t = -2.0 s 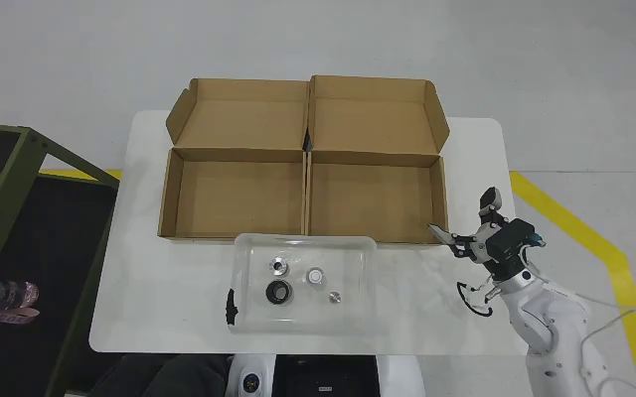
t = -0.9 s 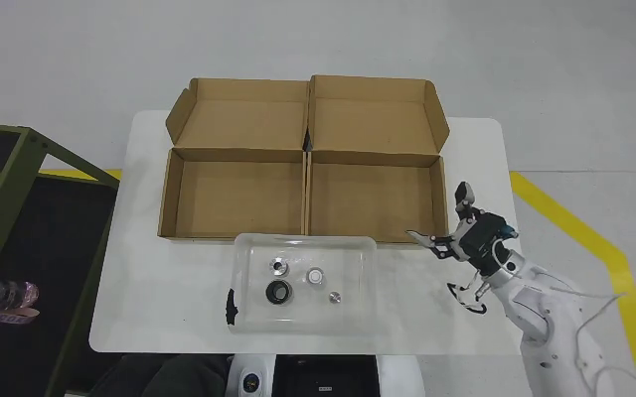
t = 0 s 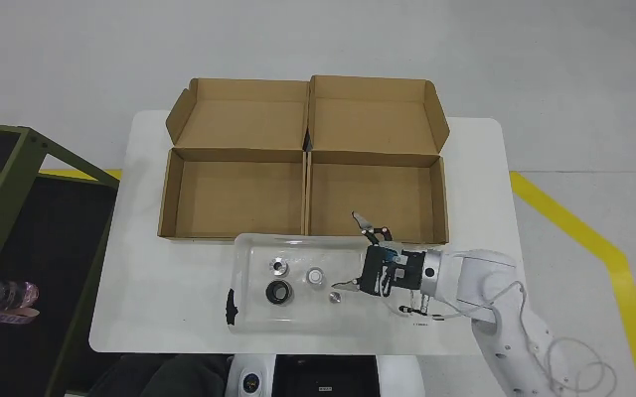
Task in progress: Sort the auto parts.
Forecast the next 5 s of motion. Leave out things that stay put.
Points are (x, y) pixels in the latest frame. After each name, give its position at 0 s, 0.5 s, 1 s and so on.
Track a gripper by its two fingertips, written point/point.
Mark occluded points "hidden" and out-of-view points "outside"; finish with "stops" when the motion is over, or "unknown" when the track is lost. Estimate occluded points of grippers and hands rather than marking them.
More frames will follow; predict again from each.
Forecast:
small white bottle: (315, 277) (315, 277) (315, 277) (315, 277) (315, 277) (312, 276) (316, 261) (325, 239) (332, 218) (335, 200) (338, 182)
robot's right gripper: (334, 289)/(350, 215) (312, 307)/(319, 233) (308, 316)/(311, 244) (307, 310)/(310, 247) (305, 297)/(307, 259) (302, 287)/(303, 264) (300, 281)/(302, 255) (308, 255)/(313, 228) (325, 221)/(334, 198) (331, 191)/(340, 172) (326, 183)/(335, 167)

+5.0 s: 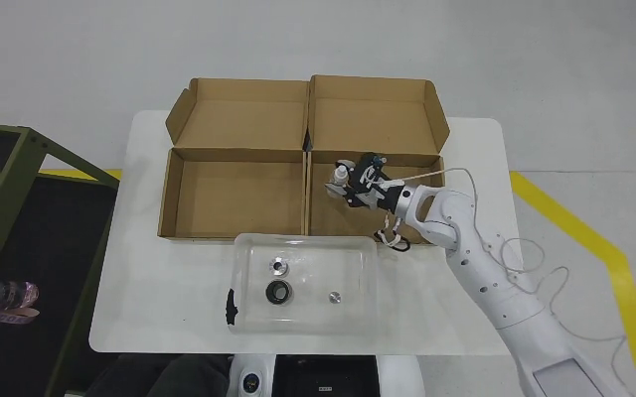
robot's right gripper: (326, 183)/(335, 167) (320, 188)/(330, 169) (321, 200)/(350, 147) (320, 233)/(345, 169) (320, 272)/(340, 200) (326, 304)/(334, 232) (333, 319)/(332, 249) (338, 322)/(332, 255) (337, 319)/(329, 265) (334, 309)/(329, 278) (328, 299)/(327, 293)

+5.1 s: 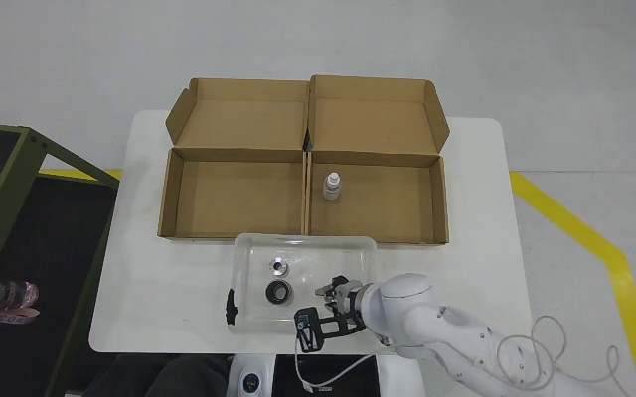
small silver metal fitting: (330, 299) (318, 277) (320, 245) (328, 215) (343, 197) hidden hidden hidden hidden (362, 189) (362, 189)
robot's right gripper: (326, 298)/(325, 292) (312, 275)/(311, 270) (315, 242)/(316, 235) (328, 217)/(329, 211) (343, 200)/(344, 195) (354, 195)/(356, 190) (359, 193)/(361, 189) (351, 198)/(364, 166) (336, 232)/(350, 180) (305, 274)/(308, 219) (286, 288)/(285, 241)

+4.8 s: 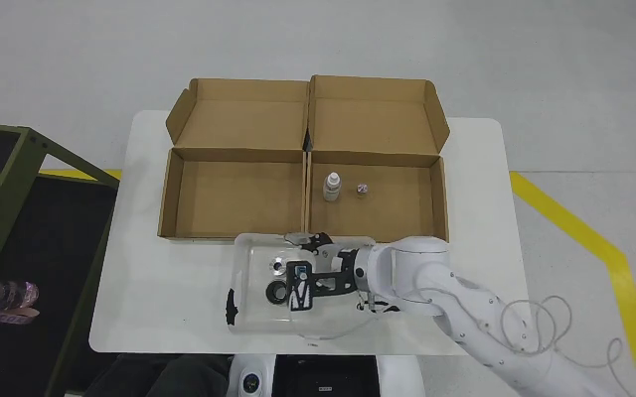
hollow silver metal cylinder: (279, 266) (279, 266) (279, 266) (279, 266) (279, 266) (279, 266) (277, 266) (271, 263) (268, 254) (276, 227) (282, 206)
robot's right gripper: (292, 286)/(291, 232) (283, 281)/(282, 246) (281, 278)/(280, 246) (279, 278)/(278, 248) (278, 280)/(276, 251) (276, 281)/(273, 253) (273, 275)/(271, 257) (263, 277)/(261, 257) (263, 267)/(262, 245) (271, 238)/(273, 216) (276, 216)/(280, 195)

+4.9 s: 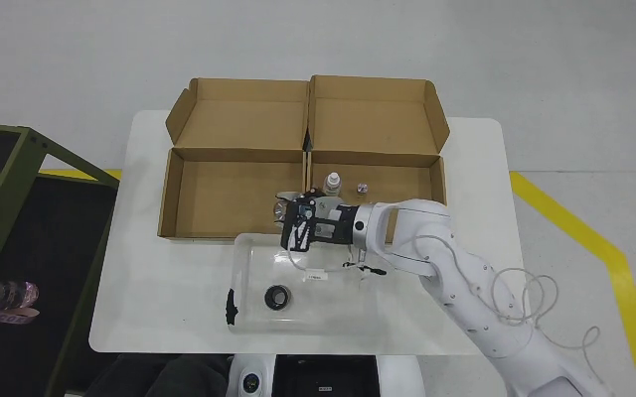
hollow silver metal cylinder: (282, 209) (279, 193) hidden hidden hidden hidden hidden (282, 182) stops
robot's right gripper: (276, 219)/(280, 198) (272, 203)/(277, 183) (268, 188)/(272, 170) (268, 187)/(273, 170) (272, 186)/(276, 170) (269, 188)/(275, 162) (247, 214)/(252, 184) (246, 265)/(247, 229) (253, 301)/(250, 265) (270, 313)/(268, 276) (278, 317)/(276, 281)

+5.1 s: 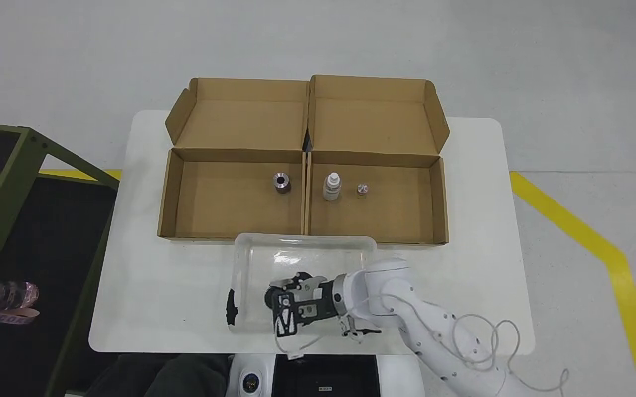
black ring: (277, 297) (273, 296) (268, 296) (265, 290) (266, 269) (261, 247) (265, 224) (269, 200) (272, 202) (276, 207) (276, 207)
robot's right gripper: (278, 317)/(275, 281) (272, 314)/(269, 278) (266, 309)/(264, 282) (263, 303)/(261, 275) (263, 284)/(262, 254) (257, 262)/(258, 231) (254, 235)/(258, 204) (262, 214)/(267, 187) (266, 212)/(271, 186) (268, 215)/(272, 191) (270, 221)/(275, 187)

